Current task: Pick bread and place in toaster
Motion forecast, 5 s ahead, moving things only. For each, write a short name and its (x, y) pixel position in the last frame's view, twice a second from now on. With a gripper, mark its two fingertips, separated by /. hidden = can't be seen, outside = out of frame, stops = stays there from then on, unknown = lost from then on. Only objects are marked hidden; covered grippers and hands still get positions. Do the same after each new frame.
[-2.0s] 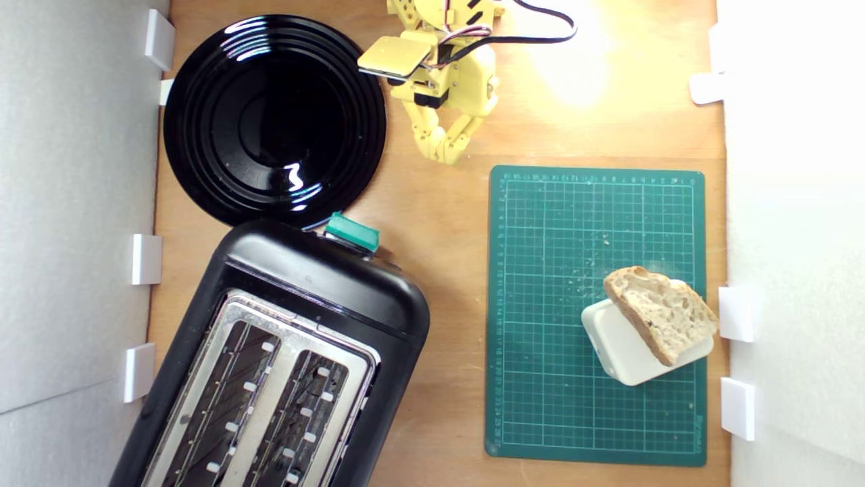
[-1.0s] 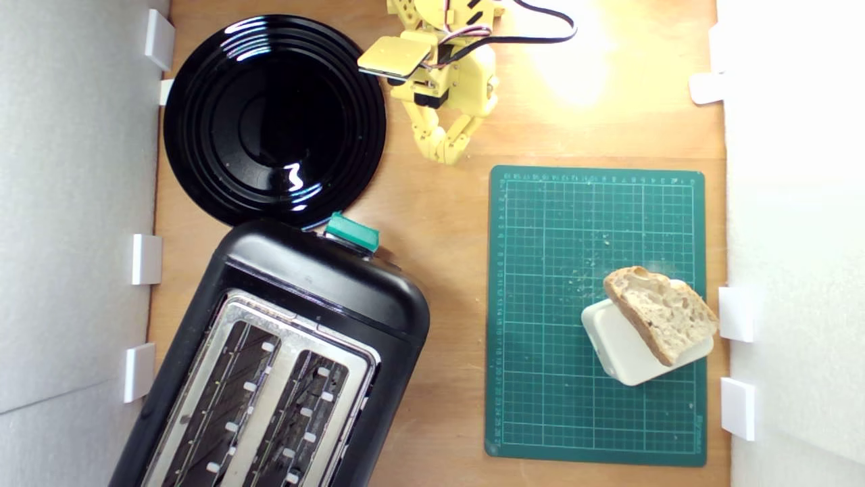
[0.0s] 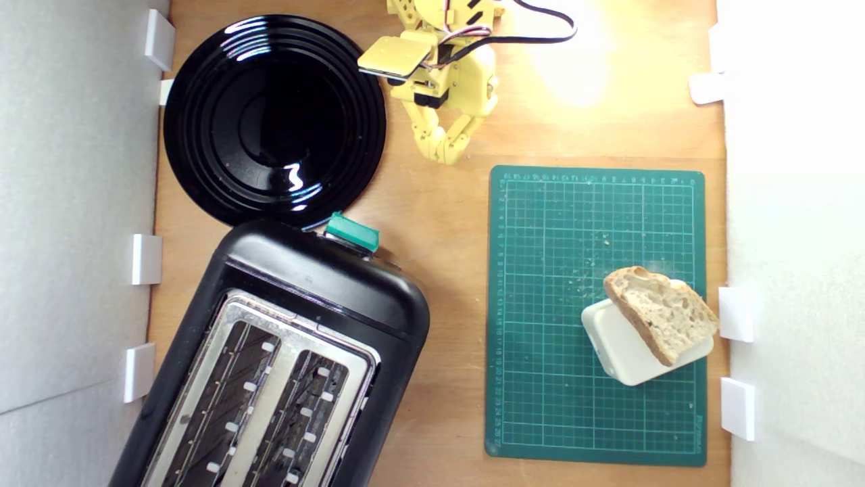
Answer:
robot's right gripper: (446, 162)/(442, 159) (446, 162)/(442, 159) (446, 162)/(442, 159) (446, 162)/(442, 159) (446, 162)/(442, 159) (454, 152)/(449, 149) (483, 150)/(478, 147) (486, 192)/(482, 188) (495, 201)/(491, 198) (526, 224)/(521, 223) (573, 197)/(568, 197)

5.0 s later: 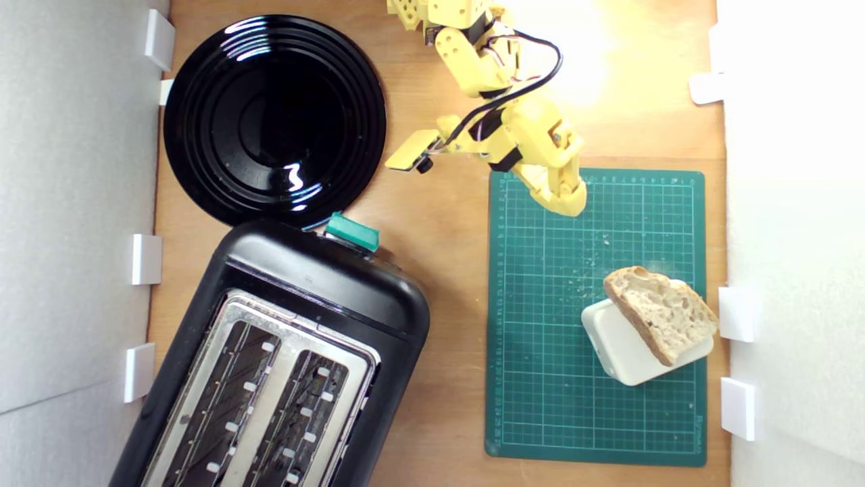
robot's right gripper: (573, 197)/(568, 197) (573, 209)/(569, 209) (580, 237)/(575, 236) (598, 261)/(582, 257) (618, 264)/(588, 259) (640, 268)/(597, 264) (649, 263)/(607, 261) (647, 284)/(607, 279) (652, 295)/(611, 290) (663, 294)/(621, 291) (651, 289)/(624, 287)

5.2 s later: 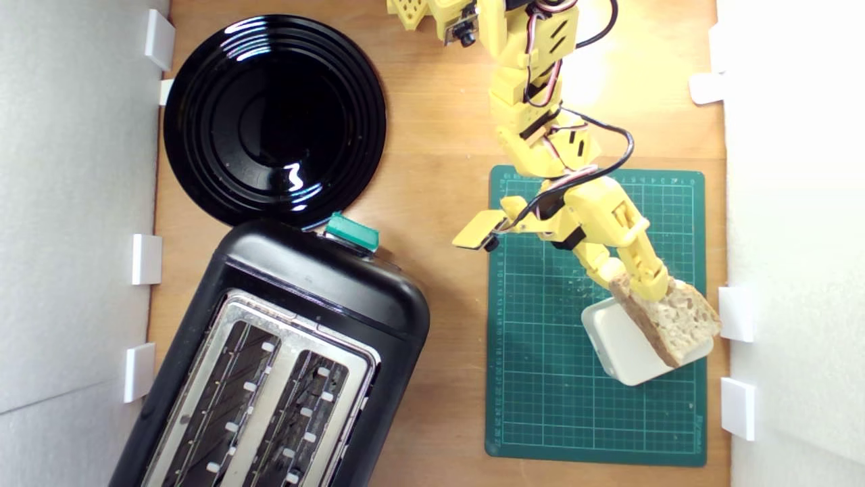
slice of bread: (666, 315) (670, 321) (668, 338) (619, 337) (529, 316) (405, 290) (319, 287) (265, 299) (235, 311) (233, 316) (221, 304)
robot's right gripper: (647, 287)/(625, 286) (645, 287)/(628, 286) (654, 319)/(632, 315) (633, 328)/(601, 324) (535, 313)/(495, 301) (413, 270)/(371, 251) (313, 244)/(270, 219) (258, 271)/(222, 242) (253, 302)/(218, 273) (248, 307)/(214, 278) (234, 302)/(200, 271)

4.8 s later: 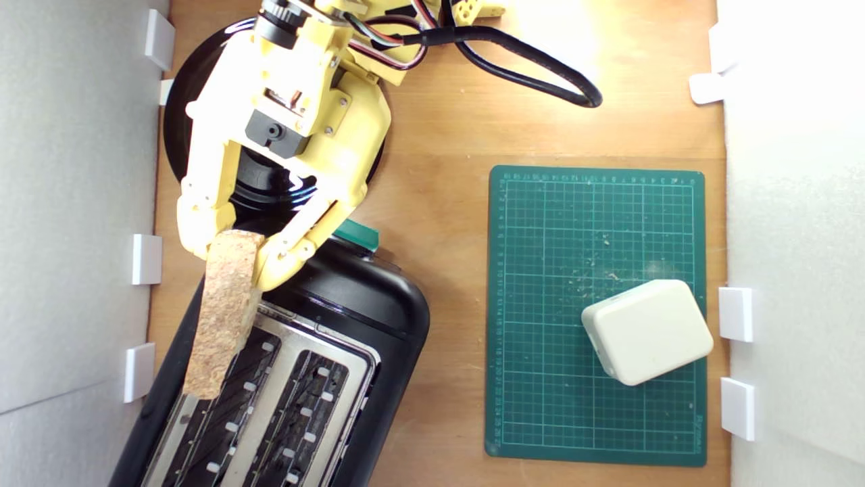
slice of bread: (226, 314) (215, 288) (224, 304) (231, 321) (239, 371) (241, 379) (230, 383) (228, 391) (232, 384) (236, 376) (236, 375)
robot's right gripper: (243, 305)/(209, 275) (233, 271)/(199, 239) (240, 286)/(208, 255) (248, 303)/(217, 273) (264, 344)/(233, 317) (274, 348)/(244, 323) (266, 344)/(241, 321) (272, 353)/(247, 330) (277, 372)/(224, 322) (320, 392)/(253, 339) (326, 325)/(233, 267)

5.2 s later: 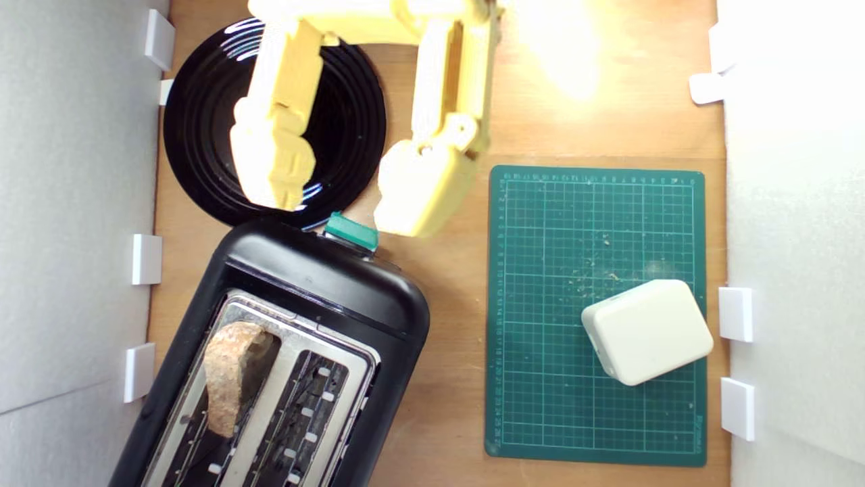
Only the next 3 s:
robot's right gripper: (368, 276)/(278, 232) (465, 198)/(422, 176) (474, 165)/(460, 154) (462, 148)/(454, 143) stops

